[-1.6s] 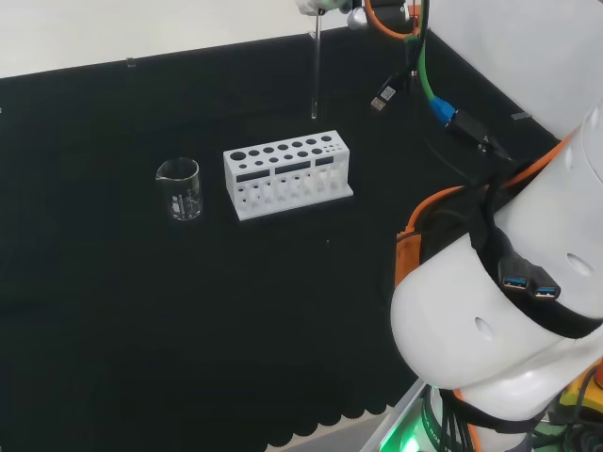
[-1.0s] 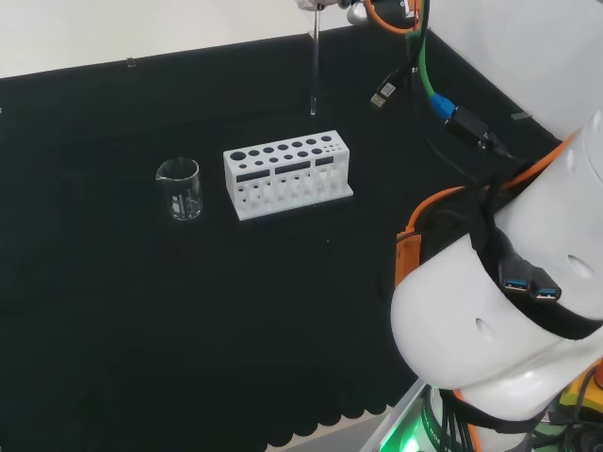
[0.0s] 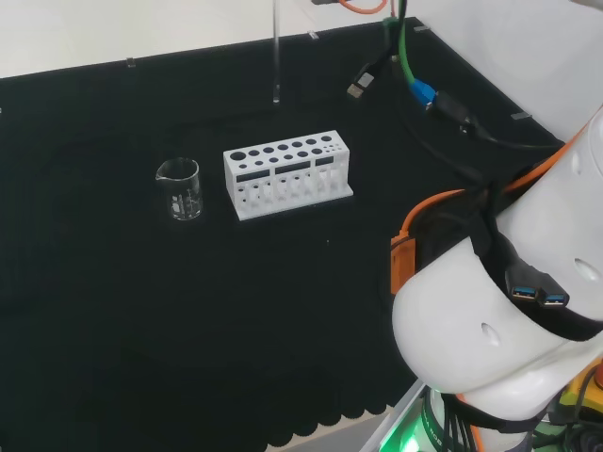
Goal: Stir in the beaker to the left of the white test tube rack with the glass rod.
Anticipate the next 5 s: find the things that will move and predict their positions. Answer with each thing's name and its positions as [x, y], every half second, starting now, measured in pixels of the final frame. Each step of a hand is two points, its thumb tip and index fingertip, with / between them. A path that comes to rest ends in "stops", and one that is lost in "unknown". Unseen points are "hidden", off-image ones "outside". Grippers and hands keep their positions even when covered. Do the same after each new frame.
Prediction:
glass rod: [276, 34] [228, 38] [186, 42] [174, 50] [171, 60] [165, 72] [159, 83] [160, 99] [178, 111] [181, 128] [172, 137]
robot hand: outside outside outside outside [169, 5]/[157, 10] [164, 19]/[151, 24] [158, 33]/[145, 39] [160, 51]/[146, 58] [177, 64]/[165, 73] [180, 83]/[168, 90] [172, 90]/[159, 99]

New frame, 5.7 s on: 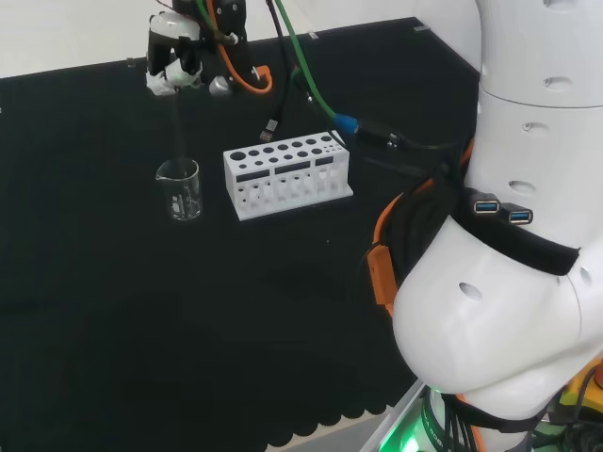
glass rod: [177, 124] [188, 135] [176, 135] [166, 136] [171, 115] [178, 134] [178, 145] [174, 140] [175, 135] [181, 134] [185, 133]
robot hand: [176, 78]/[164, 88] [190, 88]/[178, 97] [180, 88]/[167, 96] [171, 89]/[157, 98] [173, 67]/[161, 76] [181, 87]/[169, 96] [181, 98]/[168, 107] [176, 93]/[163, 102] [176, 88]/[164, 97] [183, 87]/[170, 96] [187, 86]/[174, 95]

